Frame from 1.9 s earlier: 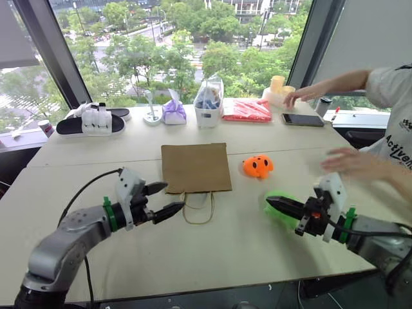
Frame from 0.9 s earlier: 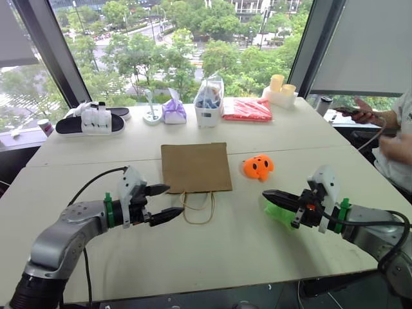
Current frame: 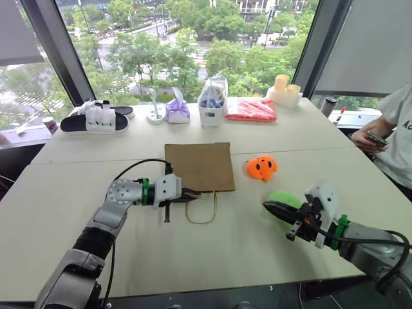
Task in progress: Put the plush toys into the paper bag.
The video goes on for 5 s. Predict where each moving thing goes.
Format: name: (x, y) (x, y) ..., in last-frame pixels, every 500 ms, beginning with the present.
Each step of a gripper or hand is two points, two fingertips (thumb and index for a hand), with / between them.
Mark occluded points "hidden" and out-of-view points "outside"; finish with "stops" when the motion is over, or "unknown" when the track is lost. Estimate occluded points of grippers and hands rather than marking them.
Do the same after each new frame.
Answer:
brown paper bag: (200, 168) (202, 169) (198, 158) (197, 167) (201, 171) (203, 172) (203, 171) (202, 172) (200, 174) (203, 173) (204, 172)
green plush toy: (282, 208) (282, 208) (282, 208) (282, 208) (282, 208) (285, 204) (262, 186) (226, 181) (203, 179) (199, 180) (199, 180)
black smartphone: (377, 138) (369, 135) (377, 140) (382, 156) (379, 159) (382, 158) (389, 159) (386, 157) (380, 155) (383, 156) (384, 157)
left gripper: (201, 193)/(198, 197) (214, 159)/(213, 161) (205, 92)/(205, 94) (202, 101)/(202, 104) (209, 132)/(209, 134) (211, 137)/(211, 139) (214, 131)/(214, 133) (215, 128)/(215, 130) (215, 126)/(215, 128) (211, 128)/(211, 130) (211, 129)/(211, 132)
right gripper: (263, 204)/(265, 202) (231, 198)/(233, 196) (214, 187)/(216, 185) (210, 189)/(212, 187) (253, 210)/(273, 195) (275, 208)/(287, 199) (255, 191)/(262, 184) (218, 186)/(227, 177) (191, 183)/(205, 169) (208, 178)/(221, 165) (231, 173)/(241, 162)
hand on the left: (367, 131)/(364, 143) (366, 125)/(357, 136) (370, 129)/(365, 140) (380, 139)/(371, 156) (376, 144)/(369, 159) (374, 143)/(372, 161) (380, 145)/(377, 163) (376, 144)/(374, 160) (369, 144)/(369, 159) (371, 145)/(372, 161) (372, 146)/(373, 161)

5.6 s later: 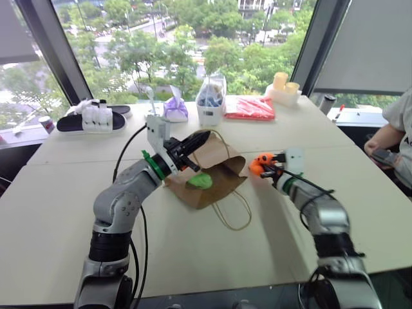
brown paper bag: (205, 171) (202, 173) (200, 173) (199, 173) (199, 173) (201, 172) (210, 172) (212, 176) (210, 175) (209, 175) (214, 176)
green plush toy: (200, 180) (197, 180) (194, 176) (192, 176) (192, 175) (192, 176) hidden hidden hidden hidden hidden
orange plush toy: (263, 165) (229, 189) (214, 164) (212, 170) (214, 176) (218, 176) (227, 160) stops
black smartphone: (385, 158) (378, 156) (377, 154) (374, 152) (371, 149) (369, 146) (366, 142) (373, 134) (382, 143) (387, 154) (391, 167)
left gripper: (210, 131)/(210, 133) (214, 127)/(214, 130) (214, 126)/(214, 129) (213, 125)/(213, 127) (212, 123)/(212, 126) (210, 120)/(210, 123) (202, 108)/(203, 111) (200, 136)/(205, 138) (183, 142)/(197, 151) (180, 178)/(196, 189) (198, 179)/(216, 196)
right gripper: (259, 167)/(265, 158) (225, 190)/(235, 184) (210, 162)/(219, 155) (214, 176)/(224, 169) (226, 192)/(235, 187) (239, 191)/(242, 189) (251, 151)/(253, 149) (245, 161)/(250, 157) (252, 127)/(276, 114) (265, 167)/(281, 164) (230, 183)/(232, 182)
hand on the left: (373, 147)/(375, 162) (369, 145)/(368, 159) (367, 144)/(367, 158) (365, 142)/(363, 156) (362, 139)/(359, 152) (361, 137)/(357, 149) (361, 135)/(358, 147) (358, 128)/(362, 138) (363, 134)/(371, 146) (372, 141)/(377, 158) (386, 151)/(380, 169)

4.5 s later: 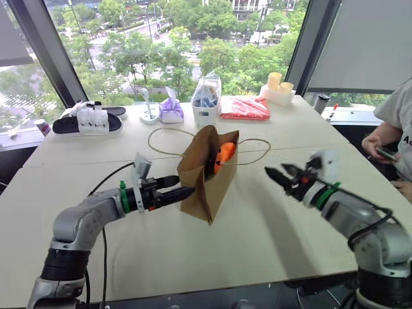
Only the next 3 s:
brown paper bag: (209, 175) (214, 176) (220, 172) (232, 166) (231, 165) stops
orange plush toy: (224, 159) (225, 159) (231, 155) (244, 155) stops
black smartphone: (387, 154) (391, 167) (396, 167) stops
left gripper: (180, 178)/(196, 189) (198, 179)/(216, 196) (207, 176)/(216, 183) (210, 164)/(215, 166) (202, 161)/(206, 170) (193, 159)/(198, 173) (183, 157)/(189, 174)
right gripper: (265, 167)/(281, 164) (230, 183)/(232, 182) (245, 183)/(247, 181) (274, 181)/(275, 180) (273, 185)/(275, 183) (273, 188)/(274, 187) (272, 192)/(274, 191)
hand on the left: (372, 141)/(377, 158) (386, 151)/(380, 169) (396, 152)/(386, 170) (398, 151)/(387, 169) (397, 151)/(386, 169) stops

